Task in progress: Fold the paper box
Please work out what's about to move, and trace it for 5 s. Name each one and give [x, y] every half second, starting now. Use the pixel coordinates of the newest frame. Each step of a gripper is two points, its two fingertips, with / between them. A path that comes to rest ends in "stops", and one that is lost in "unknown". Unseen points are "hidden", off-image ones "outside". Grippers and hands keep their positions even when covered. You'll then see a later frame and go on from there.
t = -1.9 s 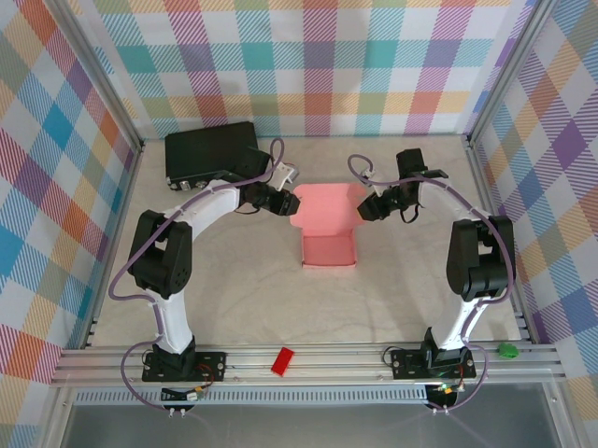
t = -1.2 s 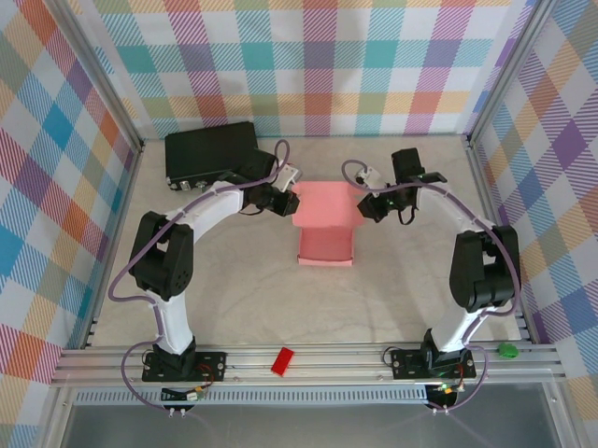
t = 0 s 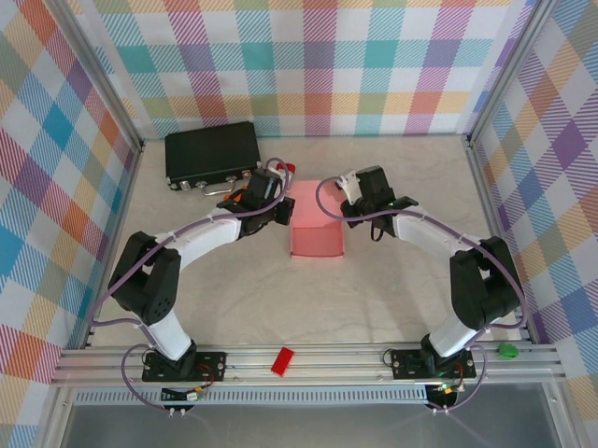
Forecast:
pink paper box: [317, 217] [316, 216] [315, 216] [314, 216] [313, 217] [311, 221] [311, 223] [310, 225] [310, 228] [307, 231] [305, 235]
robot's left gripper: [289, 205]/[289, 205] [287, 204]/[287, 204] [287, 203]/[287, 203] [286, 203]/[286, 203] [286, 205]/[286, 205] [285, 208]/[286, 208] [286, 210]/[286, 210] [285, 213]/[285, 213] [284, 216]/[286, 216] [283, 220]/[285, 220] [282, 225]/[283, 225]
robot's right gripper: [346, 206]/[347, 205] [342, 205]/[345, 204] [342, 206]/[346, 205] [344, 208]/[348, 207] [342, 212]/[343, 212] [341, 218]/[342, 218] [341, 218]/[341, 218] [339, 220]/[339, 220] [335, 222]/[336, 222] [334, 225]/[335, 225] [334, 230]/[335, 230]

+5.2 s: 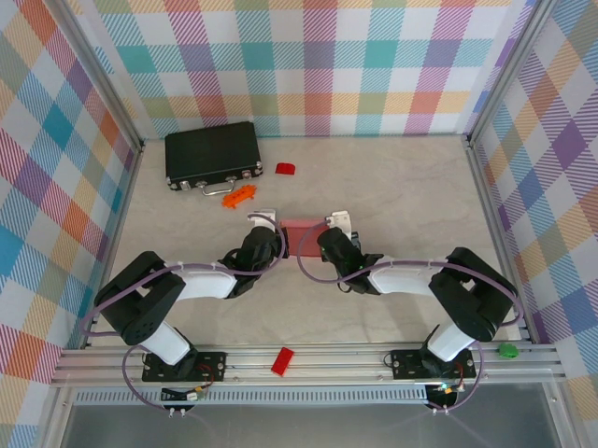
robot's left gripper: [282, 228]/[283, 228] [281, 234]/[282, 234] [281, 238]/[282, 239] [278, 245]/[282, 246] [276, 247]/[282, 247] [274, 244]/[283, 245] [264, 250]/[279, 251] [242, 247]/[263, 248] [216, 233]/[241, 230] [245, 206]/[269, 205] [265, 222]/[284, 222]
robot's right gripper: [333, 233]/[334, 233] [333, 241]/[334, 241] [331, 250]/[335, 249] [332, 252]/[339, 251] [334, 254]/[342, 252] [334, 253]/[345, 251] [334, 260]/[349, 257] [343, 265]/[363, 261] [374, 259]/[395, 259] [347, 226]/[366, 224] [329, 233]/[345, 231]

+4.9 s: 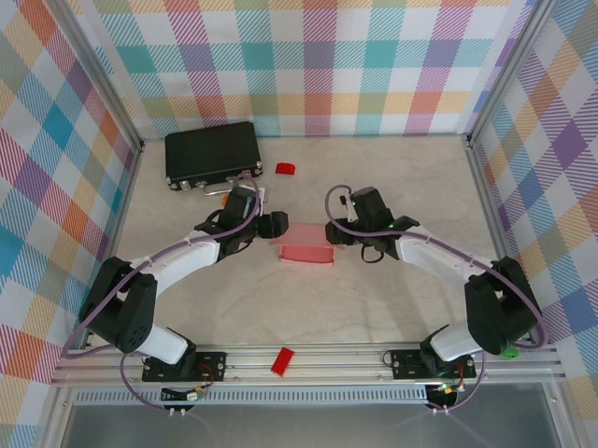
pink paper box: [307, 243] [307, 243] [307, 246] [306, 246] [305, 243] [300, 246] stops
robot's left gripper: [263, 219]/[283, 219] [269, 234]/[284, 233] [272, 241]/[284, 240] [278, 244]/[286, 243] [278, 254]/[287, 252] [271, 265]/[288, 260] [250, 243]/[272, 241] [267, 235]/[283, 236] [266, 250]/[279, 249] [258, 253]/[274, 250] [266, 246]/[279, 245]
robot's right gripper: [330, 231]/[346, 229] [329, 238]/[344, 236] [329, 242]/[343, 241] [329, 244]/[338, 243] [319, 229]/[326, 227] [309, 224]/[319, 221] [314, 219]/[328, 216] [318, 246]/[329, 246] [312, 237]/[324, 238] [318, 240]/[333, 242] [310, 247]/[322, 251]

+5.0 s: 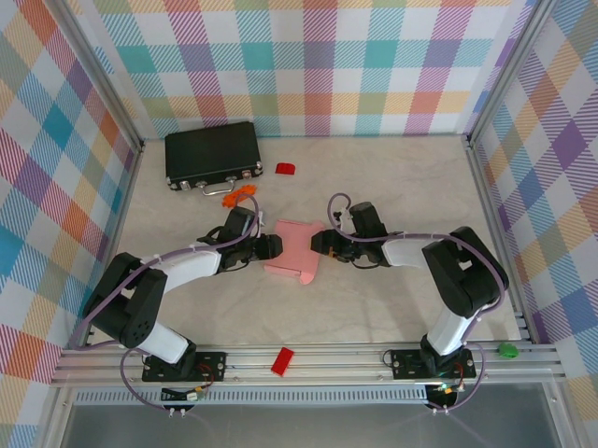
pink paper box: [296, 248] [296, 248] [297, 246] [296, 244] [298, 239] [298, 236] [296, 234] [293, 233] stops
robot's left gripper: [266, 246]/[279, 245] [268, 247]/[277, 246] [270, 246]/[276, 245] [270, 242]/[278, 241] [272, 241]/[283, 239] [273, 240]/[285, 236] [271, 246]/[284, 243] [259, 248]/[274, 244] [260, 234]/[272, 232] [271, 225]/[281, 224] [274, 224]/[284, 222]
robot's right gripper: [310, 246]/[322, 251] [305, 245]/[315, 250] [302, 246]/[309, 250] [301, 242]/[308, 247] [302, 238]/[309, 242] [301, 229]/[309, 233] [288, 220]/[295, 222] [291, 216]/[301, 217] [316, 226]/[324, 227] [306, 249]/[313, 249] [298, 253]/[305, 253]

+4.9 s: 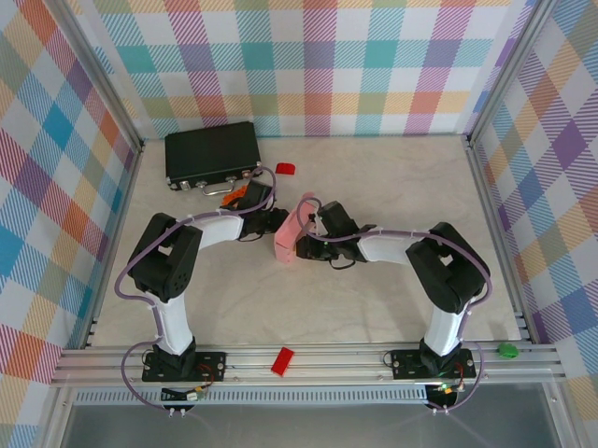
pink paper box: [294, 229] [294, 229] [294, 229] [294, 229] [294, 229] [295, 231] [301, 238] [307, 239] stops
robot's left gripper: [276, 223]/[286, 221] [256, 203]/[272, 202] [267, 192]/[298, 200] [283, 208]/[306, 222] [287, 217]/[305, 232] [293, 222]/[304, 234] [302, 228]/[308, 243] [309, 229]/[309, 246] [316, 226]/[312, 244] [317, 221]/[313, 245] [317, 208]/[315, 239]
robot's right gripper: [297, 252]/[303, 253] [308, 243]/[316, 244] [338, 241]/[348, 242] [347, 245]/[357, 247] [348, 246]/[359, 248] [352, 246]/[363, 248] [356, 246]/[367, 248] [361, 251]/[372, 254] [365, 254]/[376, 257] [365, 254]/[377, 257] [365, 248]/[378, 250]

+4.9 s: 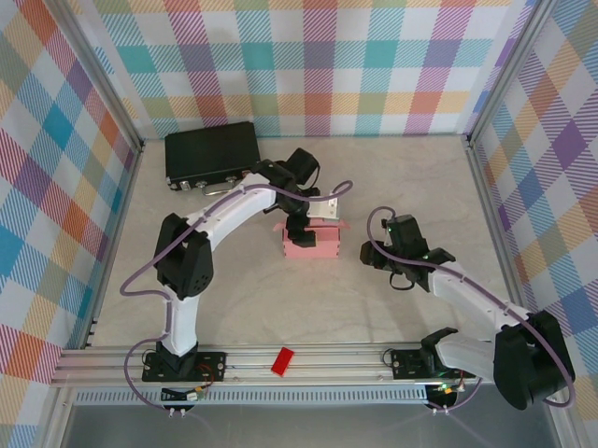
robot's left gripper: [318, 213]/[314, 242] [283, 182]/[302, 204] [256, 210]/[280, 212] [267, 218]/[283, 217] [273, 223]/[287, 221] [276, 224]/[288, 223] [277, 226]/[289, 225] [280, 228]/[290, 227] stops
robot's right gripper: [365, 252]/[378, 254] [354, 228]/[368, 228] [345, 218]/[359, 216] [342, 222]/[354, 221] [340, 224]/[352, 223] [339, 225]/[350, 224] [338, 226]/[350, 225] [339, 227]/[348, 227] stops

